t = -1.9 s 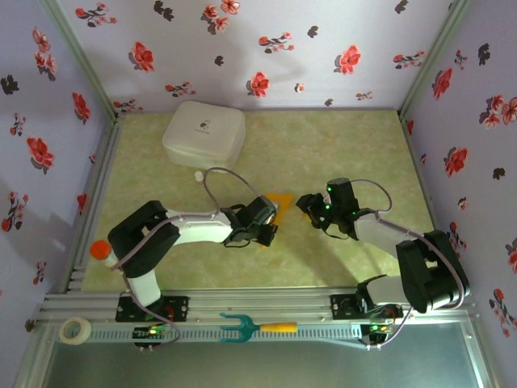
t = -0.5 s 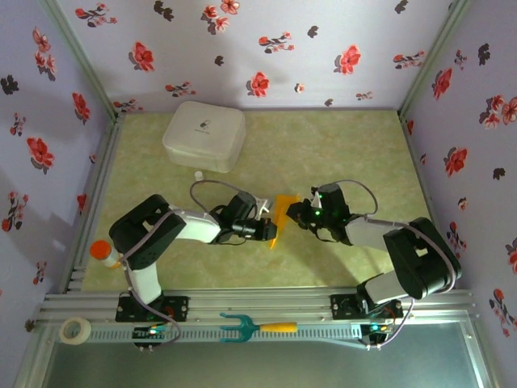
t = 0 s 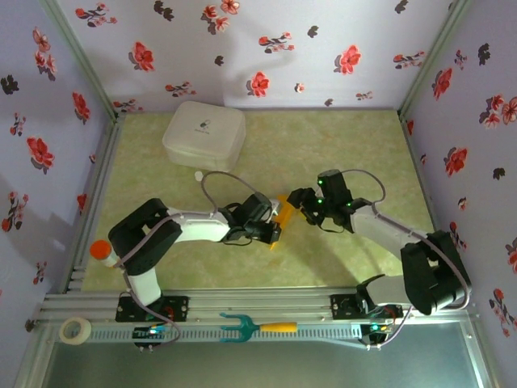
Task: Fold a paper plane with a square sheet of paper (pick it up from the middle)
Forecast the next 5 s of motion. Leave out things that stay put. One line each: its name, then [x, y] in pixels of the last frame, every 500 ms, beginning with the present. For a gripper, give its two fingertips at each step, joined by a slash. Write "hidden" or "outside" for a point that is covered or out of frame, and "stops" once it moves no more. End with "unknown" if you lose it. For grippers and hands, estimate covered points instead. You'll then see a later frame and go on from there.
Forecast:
robot's right gripper: [289, 201]/[298, 211] [291, 211]/[297, 217] [293, 211]/[293, 212] [292, 211]/[293, 211] [292, 210]/[292, 210] [292, 210]/[292, 210] [292, 210]/[292, 210] [298, 204]/[303, 211] [301, 207]/[307, 214] [287, 208]/[290, 210] [282, 212]/[282, 213]

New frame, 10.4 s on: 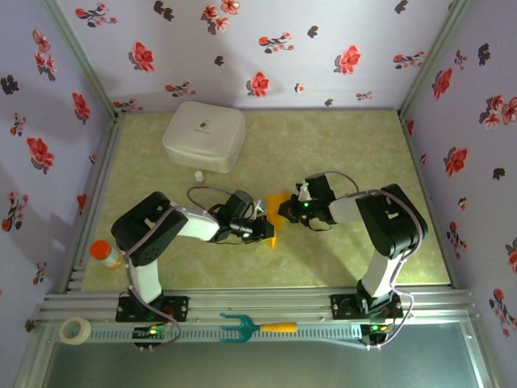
robot's left gripper: [275, 236]/[276, 236] [275, 238]/[275, 238] [274, 241]/[274, 241] [274, 242]/[274, 242] [273, 245]/[274, 245] [269, 246]/[270, 246] [284, 229]/[285, 229] [284, 230]/[285, 230] [278, 237]/[278, 237] [272, 245]/[273, 245] [269, 245]/[269, 245]

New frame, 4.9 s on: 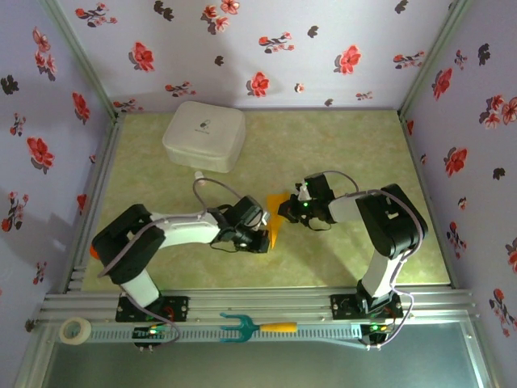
robot's left gripper: [267, 249]/[268, 249] [283, 231]/[283, 231] [277, 245]/[277, 245] [271, 251]/[271, 251] [281, 223]/[281, 223] [277, 229]/[278, 229] [276, 233]/[276, 233] stops
robot's right gripper: [278, 214]/[278, 215] [278, 214]/[278, 214] [278, 214]/[278, 214] [278, 214]/[278, 215] [278, 214]/[278, 214] [279, 214]/[279, 214] [280, 210]/[280, 210] [278, 219]/[278, 219] [286, 207]/[286, 207] [293, 199]/[293, 200] [296, 189]/[296, 189]

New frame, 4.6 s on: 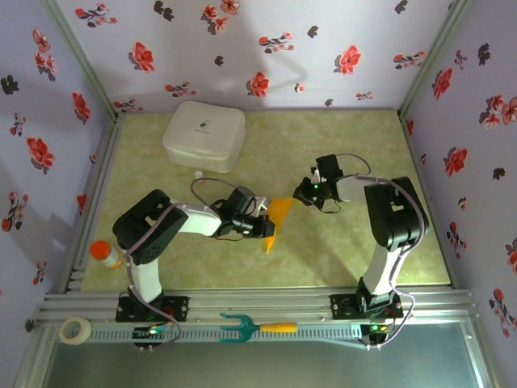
robot's left gripper: [275, 234]/[276, 234] [275, 234]/[276, 234] [273, 236]/[274, 236] [282, 222]/[284, 221] [274, 236]/[277, 236] [262, 256]/[265, 256] [259, 249]/[261, 249] [262, 224]/[265, 224] [265, 224]/[270, 224] [258, 227]/[263, 226] [260, 230]/[266, 228]
robot's right gripper: [295, 198]/[295, 198] [291, 188]/[292, 189] [281, 207]/[281, 208] [282, 208]/[282, 208] [282, 208]/[282, 208] [282, 208]/[282, 208] [282, 208]/[282, 208] [281, 208]/[282, 208] [280, 206]/[282, 207] [282, 214]/[285, 216] [281, 222]/[285, 225]

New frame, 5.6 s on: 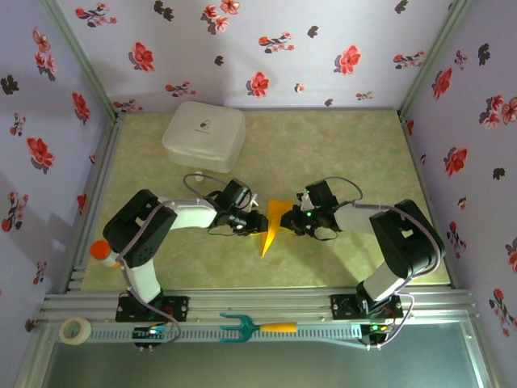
orange folded paper plane: [274, 221] [275, 221] [276, 221] [276, 221] [274, 221] [266, 216] [253, 212] [249, 219] stops
robot's left gripper: [264, 231]/[269, 230] [267, 232]/[271, 231] [269, 231]/[274, 230] [271, 230]/[276, 229] [272, 234]/[275, 233] [265, 228]/[266, 228] [249, 224]/[250, 224] [247, 228]/[248, 228] [246, 230]/[249, 230] stops

